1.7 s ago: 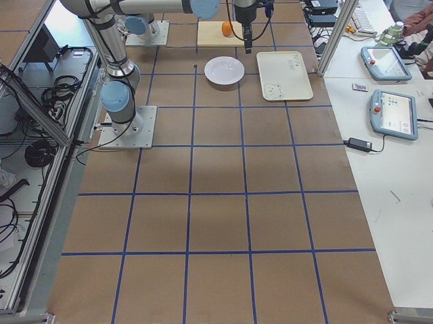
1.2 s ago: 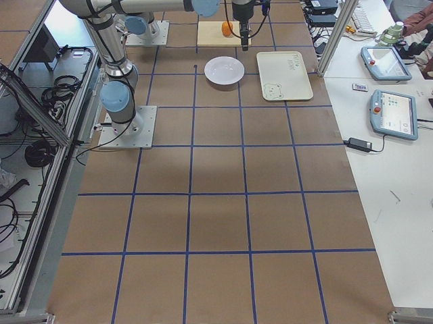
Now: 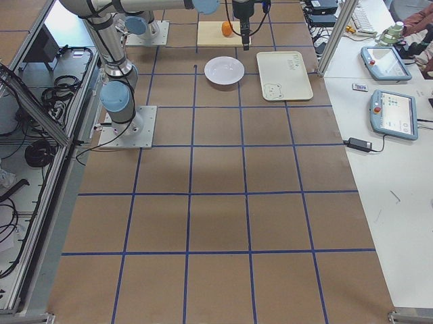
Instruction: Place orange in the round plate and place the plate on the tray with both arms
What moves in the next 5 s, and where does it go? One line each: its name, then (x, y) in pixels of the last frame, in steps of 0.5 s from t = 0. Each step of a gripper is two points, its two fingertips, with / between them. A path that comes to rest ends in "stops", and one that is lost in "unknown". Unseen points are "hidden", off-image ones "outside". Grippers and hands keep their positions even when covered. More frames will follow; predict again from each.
orange: (227, 29) (227, 29) (228, 29) (229, 28) (230, 28) (232, 27) (232, 30) (228, 45) (224, 60) (223, 67) (223, 68)
robot's left gripper: outside outside (220, 6)/(222, 16) (221, 17)/(222, 26) (223, 26)/(224, 34) (226, 29)/(226, 35) (229, 28)/(230, 35) (225, 45)/(226, 52) (217, 64)/(221, 71) (219, 66)/(223, 74) (221, 52)/(226, 62)

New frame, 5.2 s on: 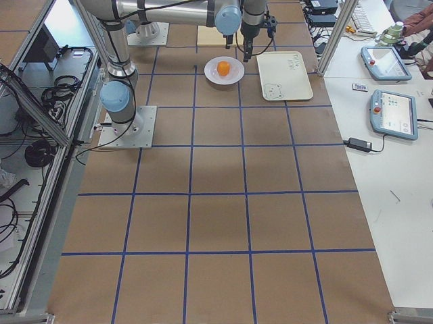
white round plate: (224, 70) (224, 70) (224, 70) (224, 70) (224, 70) (225, 68) (236, 64) (250, 60) (269, 64) (281, 70) (286, 73)
robot's left gripper: (224, 39)/(227, 50) (233, 2)/(233, 11) outside outside stops
robot's right gripper: (245, 46)/(246, 61) (236, 63)/(236, 79) (232, 73)/(230, 89) (229, 76)/(227, 91) (226, 76)/(223, 90) (223, 77)/(222, 84) (223, 76)/(223, 77) (239, 67)/(239, 68) (269, 73)/(268, 74) (281, 79)/(280, 80) (284, 78)/(282, 83)

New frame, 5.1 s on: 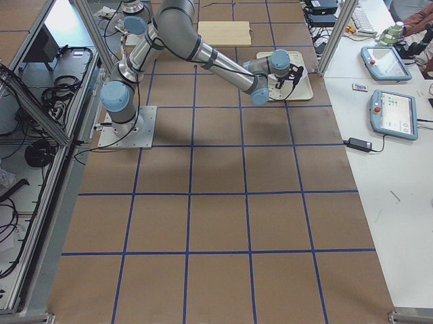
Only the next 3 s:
robot's right gripper: (285, 77)/(282, 83) (290, 75)/(287, 90) (281, 78)/(282, 93) (253, 52)/(255, 65) (240, 41)/(245, 54) (242, 45)/(246, 57) (244, 49)/(248, 61)

